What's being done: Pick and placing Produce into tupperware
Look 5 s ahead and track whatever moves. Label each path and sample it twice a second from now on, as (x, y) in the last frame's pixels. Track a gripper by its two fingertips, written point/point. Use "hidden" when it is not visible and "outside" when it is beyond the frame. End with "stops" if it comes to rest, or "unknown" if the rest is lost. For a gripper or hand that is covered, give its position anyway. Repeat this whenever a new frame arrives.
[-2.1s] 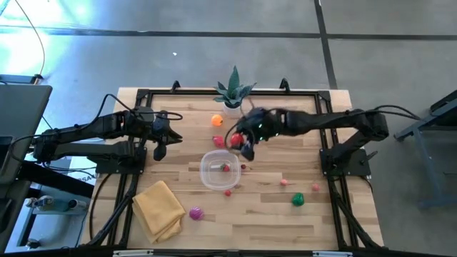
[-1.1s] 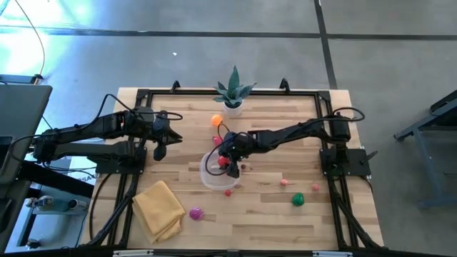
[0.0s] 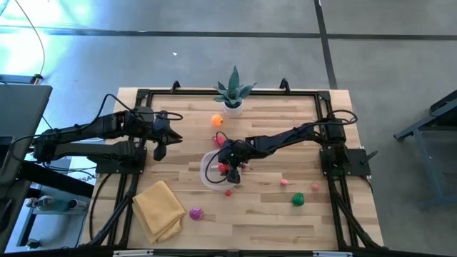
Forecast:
robot's right gripper: (221, 175)/(221, 165) (221, 174)/(221, 162) (221, 173)/(220, 162) (219, 173)/(218, 161) (230, 165)/(231, 152) (251, 162)/(255, 150) (252, 174)/(255, 162) (249, 171)/(252, 160) (242, 172)/(244, 161) stops

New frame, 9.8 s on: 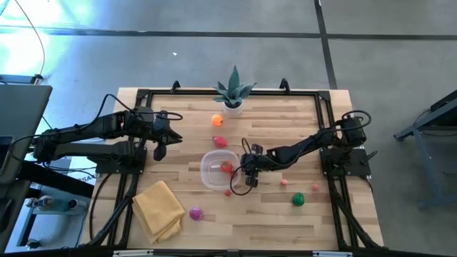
robot's right gripper: (242, 170)/(243, 166) (242, 169)/(243, 166) (244, 164)/(245, 160) (226, 172)/(226, 168) (221, 184)/(221, 180) (223, 183)/(222, 178) (223, 183)/(222, 176) (232, 176)/(232, 168) (241, 199)/(242, 191) (234, 199)/(235, 192) (227, 202)/(227, 195)

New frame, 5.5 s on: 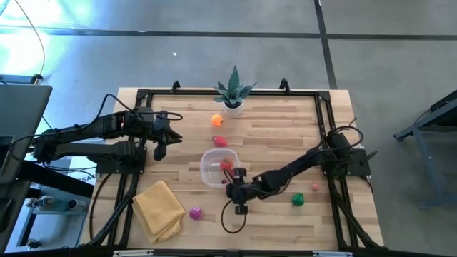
robot's right gripper: (228, 196)/(228, 189) (227, 198)/(226, 191) (227, 198)/(227, 192) (227, 198)/(227, 192) (222, 200)/(221, 194) (221, 182)/(221, 176) (217, 180)/(216, 175) (217, 178)/(216, 173) stops

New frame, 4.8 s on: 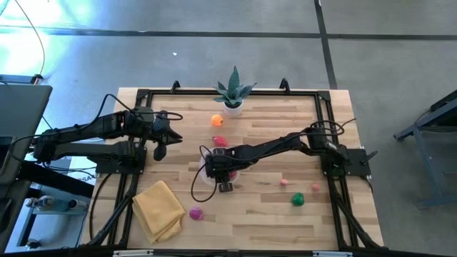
robot's right gripper: (215, 179)/(214, 172) (221, 172)/(220, 165) (246, 167)/(248, 159) (263, 170)/(267, 163) (246, 186)/(249, 179) (257, 171)/(260, 165) (278, 179)/(283, 175) (283, 184)/(288, 180) stops

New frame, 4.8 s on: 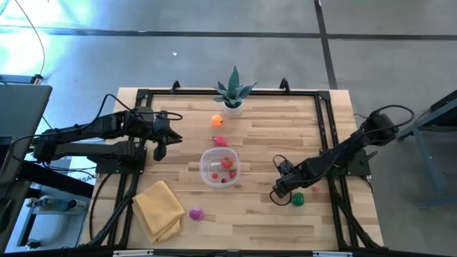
robot's right gripper: (280, 184)/(285, 181) (279, 182)/(284, 178) (280, 183)/(285, 179) (281, 184)/(286, 181) (282, 184)/(286, 181) (268, 182)/(271, 178) (231, 165)/(233, 160) (216, 173)/(217, 168) stops

